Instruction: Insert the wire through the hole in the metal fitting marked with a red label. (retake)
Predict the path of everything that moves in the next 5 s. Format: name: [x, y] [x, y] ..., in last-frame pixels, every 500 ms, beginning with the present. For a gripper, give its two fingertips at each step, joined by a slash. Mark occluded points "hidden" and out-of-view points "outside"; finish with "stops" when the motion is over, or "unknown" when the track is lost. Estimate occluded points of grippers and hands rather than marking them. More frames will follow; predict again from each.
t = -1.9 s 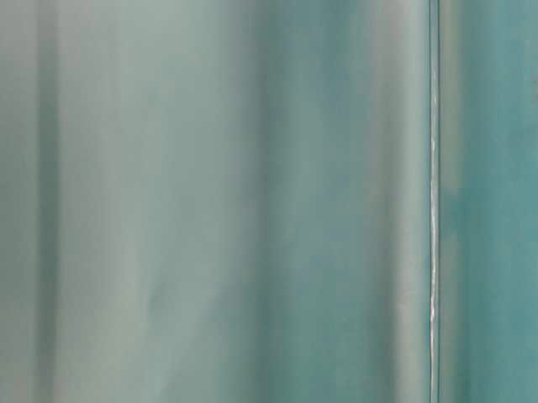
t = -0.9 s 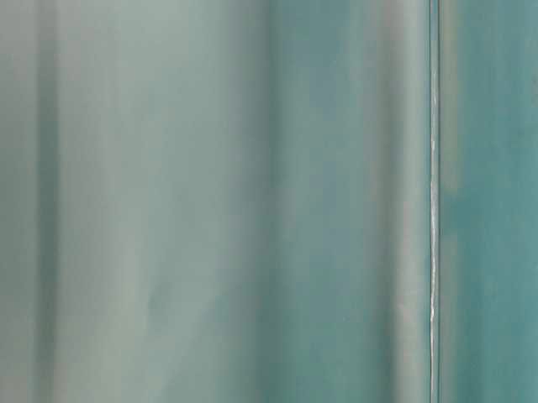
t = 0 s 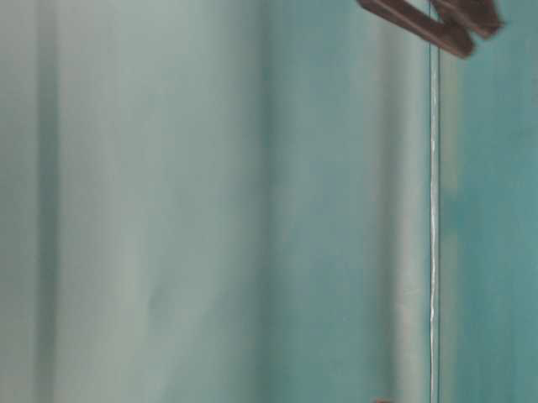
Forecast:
right gripper: [468, 53]/[493, 32] outside outside outside outside outside [536, 102]/[536, 94] [505, 85]/[508, 78] [474, 69]/[480, 62] [463, 53]/[474, 46] outside
left gripper: outside [441, 373]/[474, 397] [446, 366]/[480, 388] [451, 359]/[486, 380] [453, 356]/[488, 376] [453, 356]/[488, 376] [440, 354]/[474, 374] [427, 353]/[459, 378] [414, 353]/[443, 381] [421, 347]/[454, 380] [526, 320]/[536, 353]

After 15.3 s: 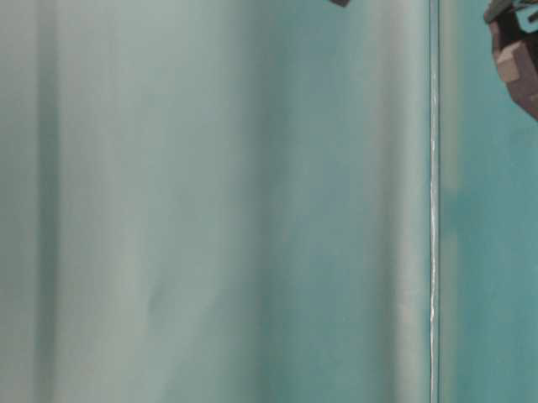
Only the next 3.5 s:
right gripper: outside outside outside [477, 139]/[532, 139] [464, 132]/[518, 131] [462, 134]/[513, 134] [456, 136]/[501, 139] [452, 138]/[492, 142]

